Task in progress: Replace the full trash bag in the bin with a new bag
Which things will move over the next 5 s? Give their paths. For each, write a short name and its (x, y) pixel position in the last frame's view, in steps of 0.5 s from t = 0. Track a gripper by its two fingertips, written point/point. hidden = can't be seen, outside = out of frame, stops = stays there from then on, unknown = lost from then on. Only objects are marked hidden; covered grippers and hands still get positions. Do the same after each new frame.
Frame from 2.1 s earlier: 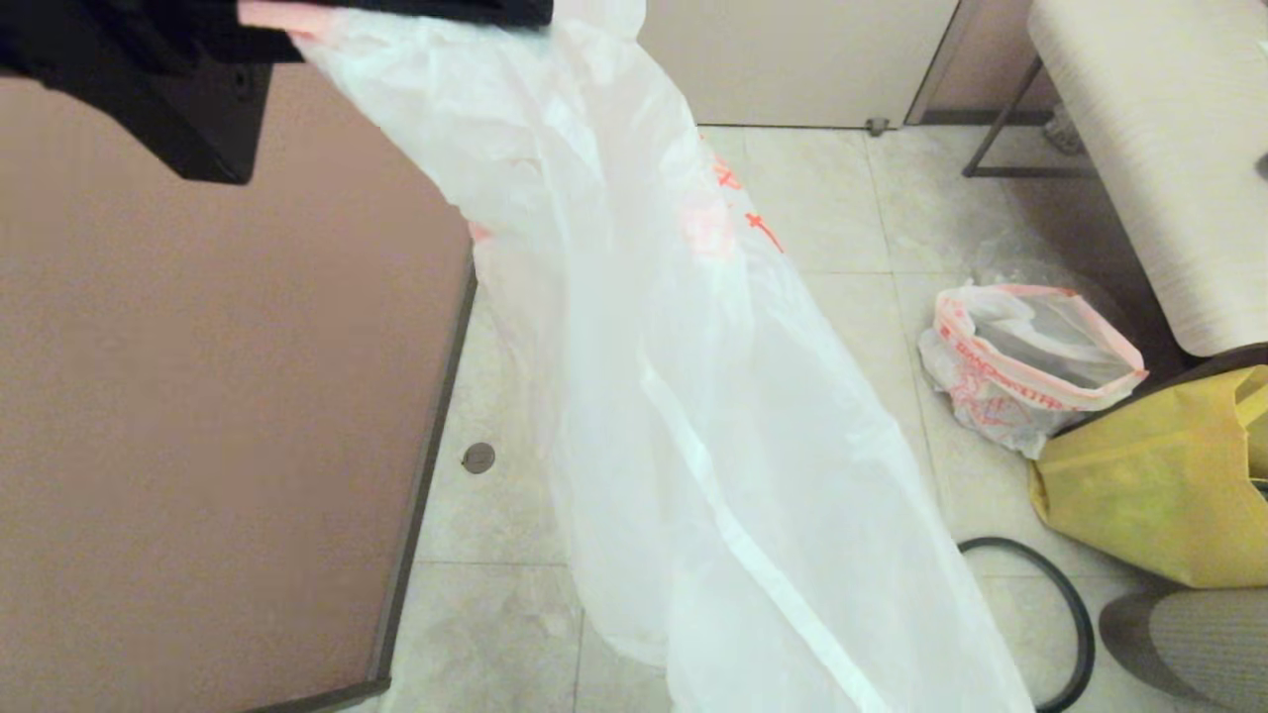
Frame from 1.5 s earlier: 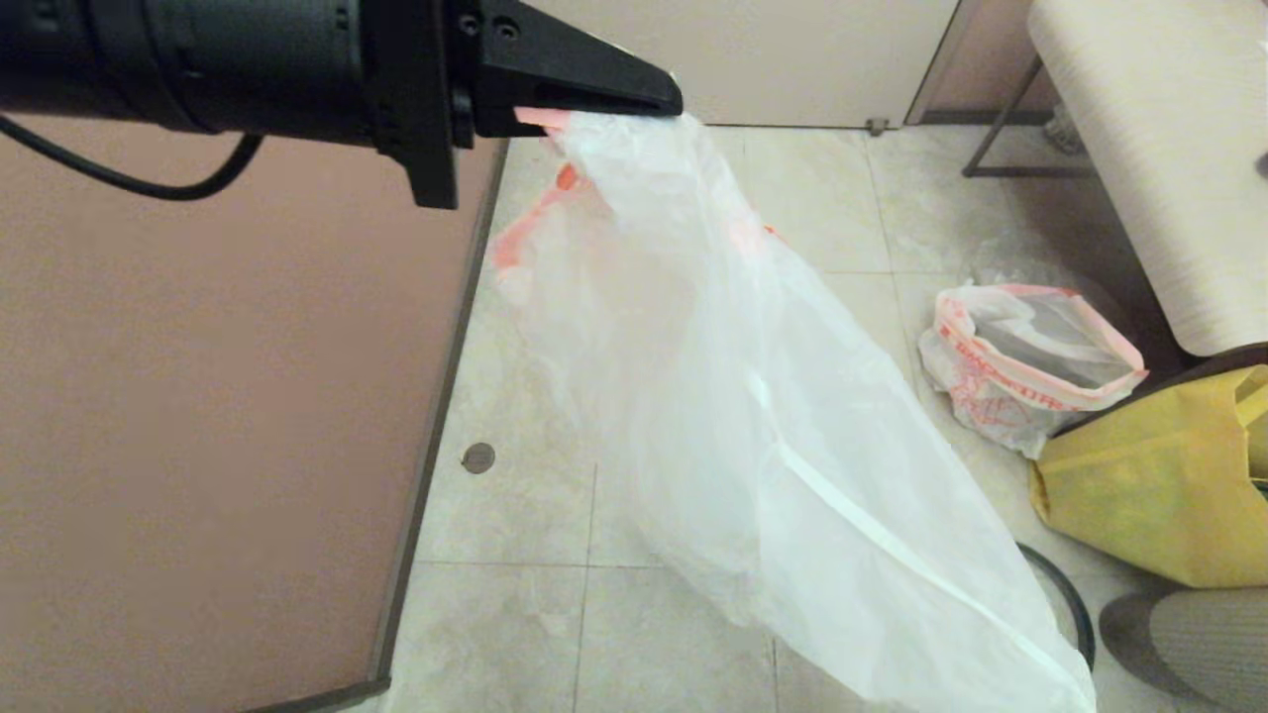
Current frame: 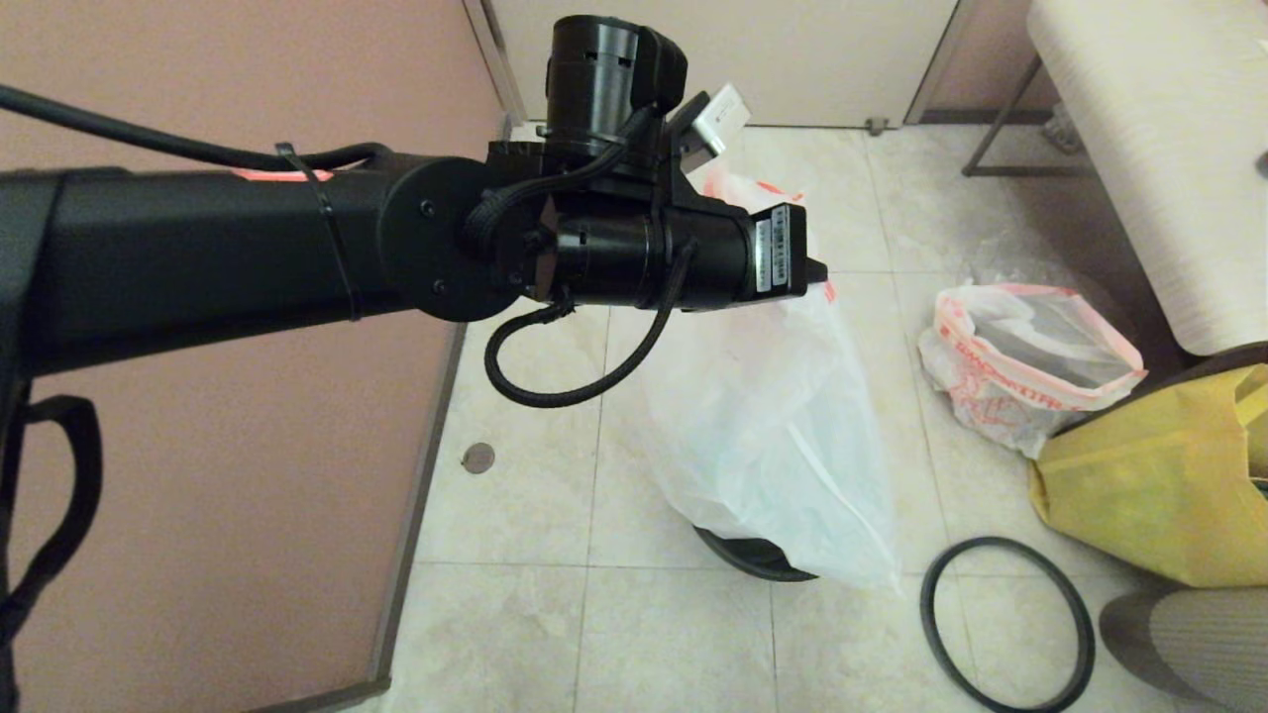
white trash bag with red drawstring: (763, 388) (768, 392) (767, 393) (765, 394) (760, 396) (752, 396) (739, 389) (752, 410) (760, 411) (754, 418) (759, 440)
black round trash bin: (779, 479) (779, 479) (779, 479) (779, 479) (779, 479) (779, 479) (779, 479) (779, 480) (782, 485) (786, 494) (790, 509)
robot's left gripper: (828, 274)/(830, 274) (846, 277)/(848, 277) (838, 272)/(840, 272) (820, 281)/(822, 281) (820, 297)/(822, 297) (812, 293)/(814, 292) (811, 311)/(813, 311) (830, 342)/(848, 342) (746, 337)/(830, 344) (609, 292)/(719, 293) (599, 299)/(714, 298)
robot's right gripper: outside (1265, 617)/(1266, 616) (984, 559)/(990, 556) (885, 570)/(923, 537) (840, 557)/(872, 519) (824, 527)/(825, 526) (791, 474)/(792, 473) (807, 529)/(808, 528) (813, 534)/(814, 533) (803, 531)/(804, 530) (804, 546)/(805, 545)

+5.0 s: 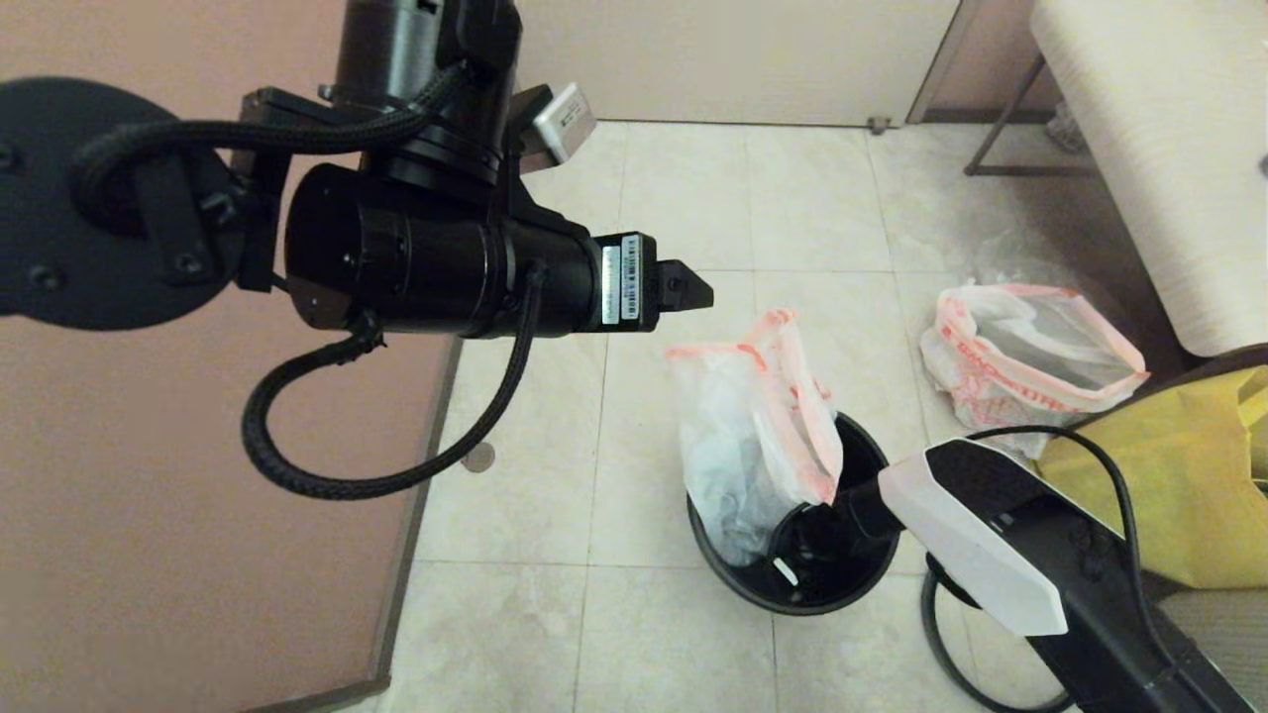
robot's left gripper: (599, 299)/(714, 298) (599, 299)/(717, 299) (611, 334)/(728, 340) (610, 337)/(727, 342) (584, 322)/(693, 323) (595, 339)/(627, 339) (600, 357)/(602, 357) (574, 376)/(576, 376) (556, 369)/(558, 369) (546, 366)/(547, 366) (540, 361)/(542, 361)
robot's right gripper: (804, 546)/(805, 545) (796, 554)/(814, 538) (799, 577)/(844, 546) (809, 574)/(875, 538) (864, 555)/(931, 527) (917, 456)/(919, 455) (906, 372)/(908, 371) (910, 378)/(912, 378) (884, 427)/(947, 403) (799, 462)/(894, 427) (768, 441)/(869, 411)

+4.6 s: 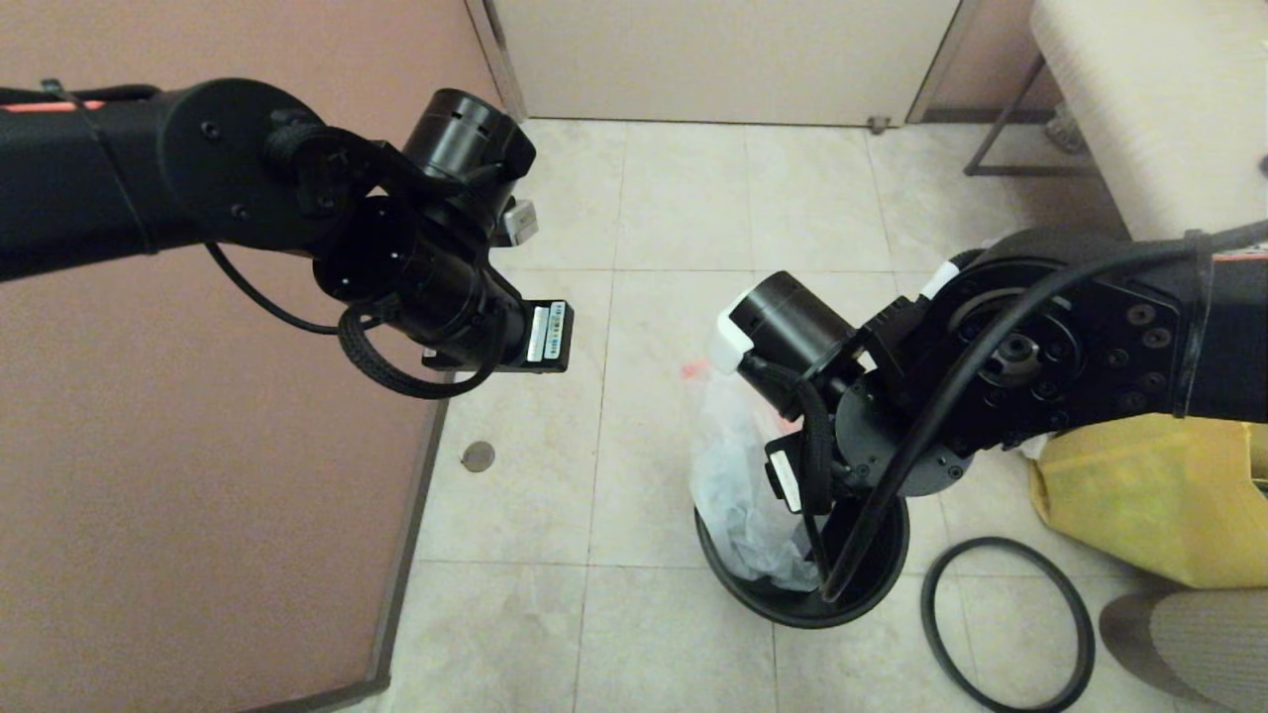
white trash bag with red drawstring: (767, 458) (767, 459) (768, 462) (769, 466) (771, 469) (807, 491) (838, 511) (843, 519) (845, 519) (834, 504) (811, 480)
black round trash bin: (800, 523) (800, 523) (800, 523) (800, 523) (800, 523) (800, 522) (800, 518) (800, 517) (800, 518) (789, 507) (771, 487)
robot's left gripper: (545, 365)/(547, 365) (538, 360)/(540, 360) (516, 333)/(518, 333) (584, 375)/(585, 375) (662, 432)/(664, 432) (677, 437)/(678, 437) (650, 401)/(651, 401) (663, 420)/(665, 420) (638, 433)/(640, 432) (616, 439)/(618, 439) (579, 460)/(581, 460)
robot's right gripper: (786, 468)/(884, 433) (769, 428)/(868, 402) (811, 387)/(847, 382) (868, 437)/(870, 437) (884, 492)/(886, 491) (903, 559)/(906, 558) (898, 622)/(900, 621) (897, 649)/(899, 649) (882, 609)/(884, 608) (932, 616)/(934, 616) (896, 582)/(898, 582)

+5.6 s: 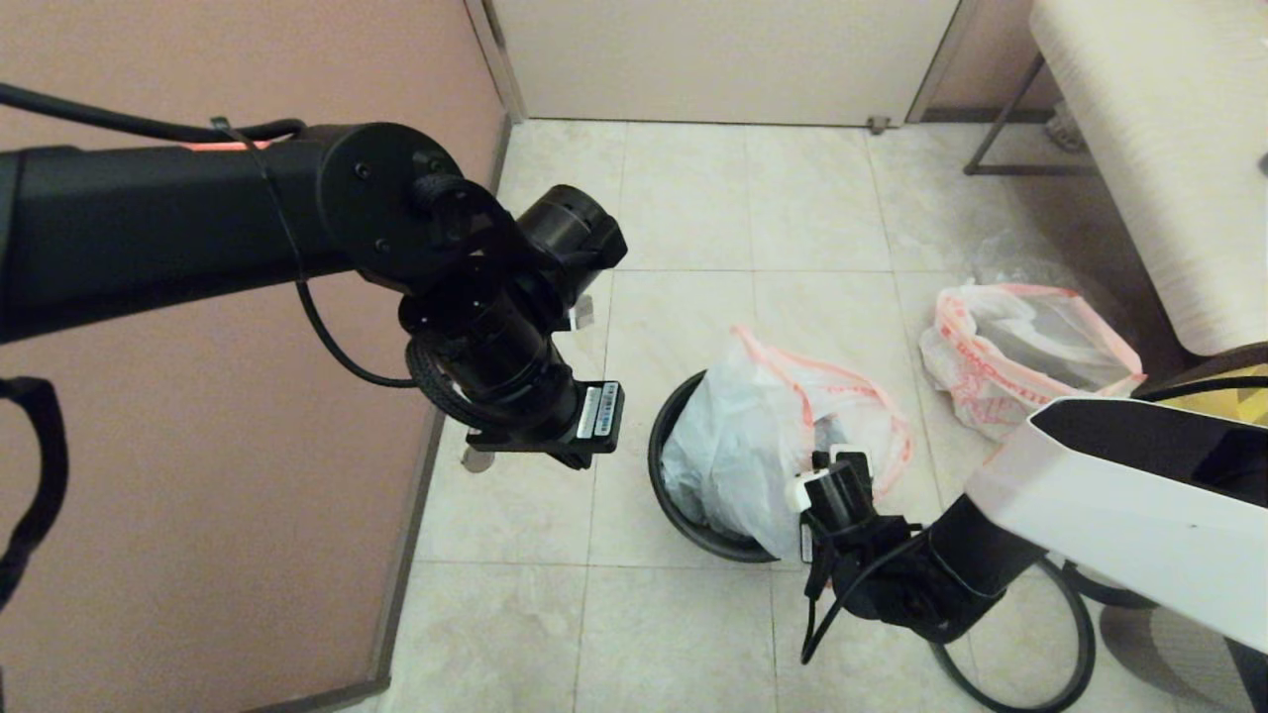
white trash bag with red drawstring: (783, 452) (736, 422) (716, 416) (719, 422) (720, 423) (721, 424) (723, 422) (720, 425) (693, 449) (684, 460) (688, 466)
black round trash bin: (749, 463) (700, 434) (682, 427) stops
robot's left gripper: (582, 460)/(584, 460) (564, 409)/(566, 409) (611, 360)/(612, 360) (674, 352)/(703, 350) (680, 349)/(742, 355) (674, 345)/(743, 362) (680, 347)/(719, 358) (673, 354)/(674, 354) (572, 444)/(574, 444) (523, 505)/(525, 505) (555, 518)/(556, 519)
robot's right gripper: (848, 518)/(849, 518) (784, 485)/(786, 485) (762, 488)/(764, 488) stops

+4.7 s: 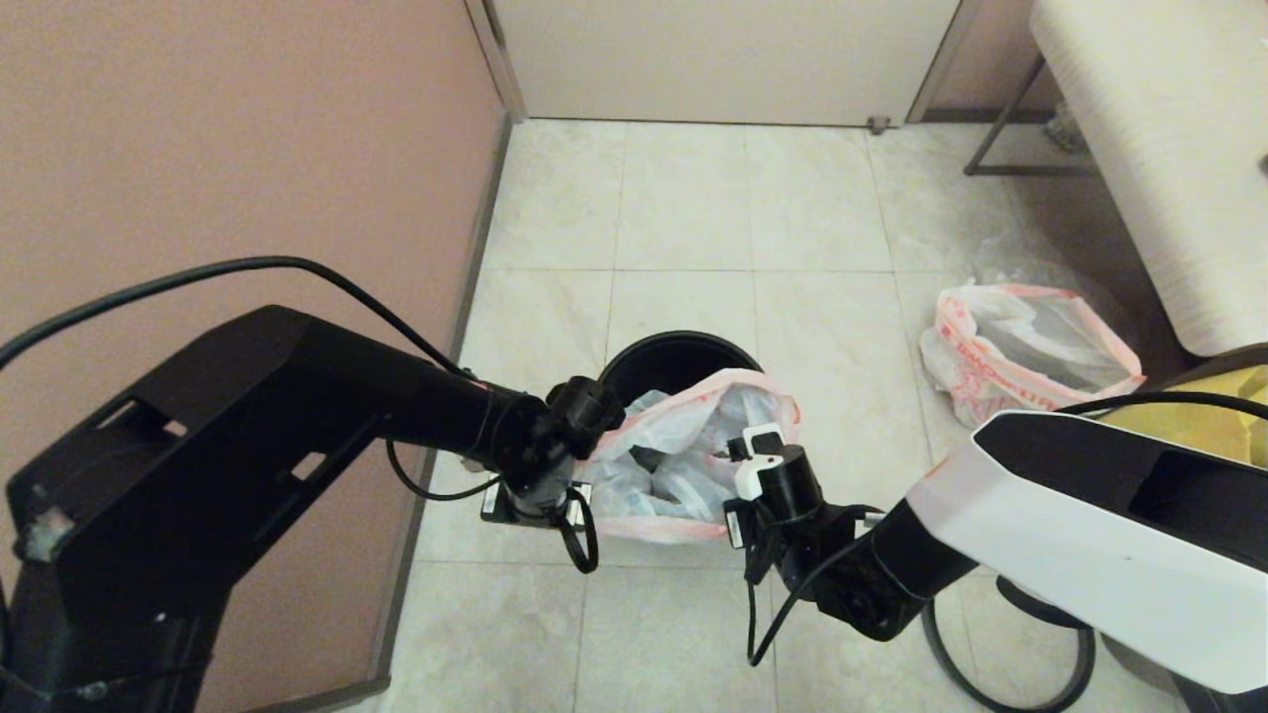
black round trash bin: (684, 426) (686, 425) (693, 414) (693, 414) (693, 414) (693, 414) (693, 414) (710, 424) (709, 426) (691, 417) (689, 414)
robot's left gripper: (538, 514)/(539, 514) (560, 503)/(562, 503) (552, 462)/(591, 460) (530, 480)/(603, 472) (567, 478)/(604, 473) (638, 495)/(660, 486) (621, 488)/(675, 462) (626, 482)/(661, 466) (621, 463)/(629, 459) (605, 455)/(614, 450) (608, 456)/(617, 451)
robot's right gripper: (759, 488)/(761, 488) (760, 494)/(762, 493) (742, 494)/(790, 484) (735, 508)/(808, 492) (751, 486)/(799, 479) (820, 455)/(821, 455) (826, 445)/(828, 445) (813, 449)/(815, 449) (763, 479)/(765, 479) (729, 498)/(730, 498) (766, 463)/(767, 463)

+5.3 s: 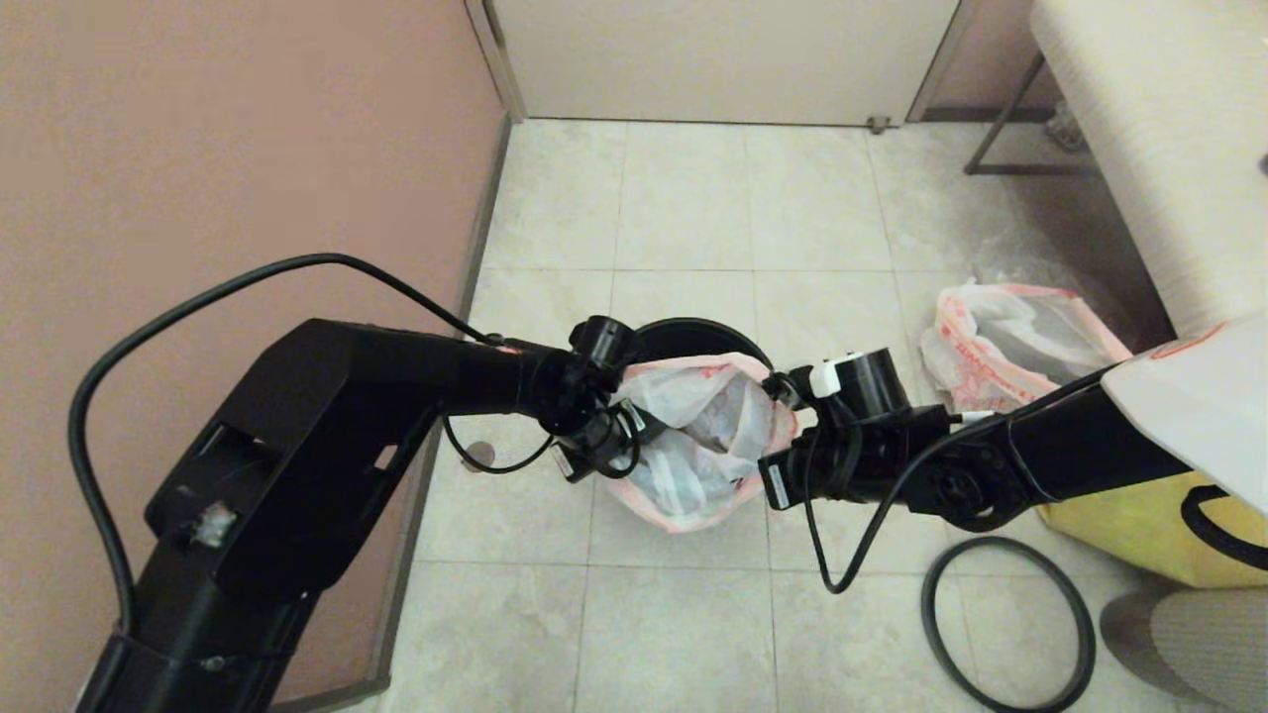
robot's right gripper: (766, 463)/(768, 463) (771, 463)/(772, 463) (784, 478)/(785, 477) (790, 435)/(791, 435) (802, 422)/(805, 421) (778, 429)/(824, 412) (792, 414)/(794, 413) (821, 463)/(823, 462) (800, 424)/(801, 423) (815, 387)/(816, 387) (796, 397)/(833, 392)

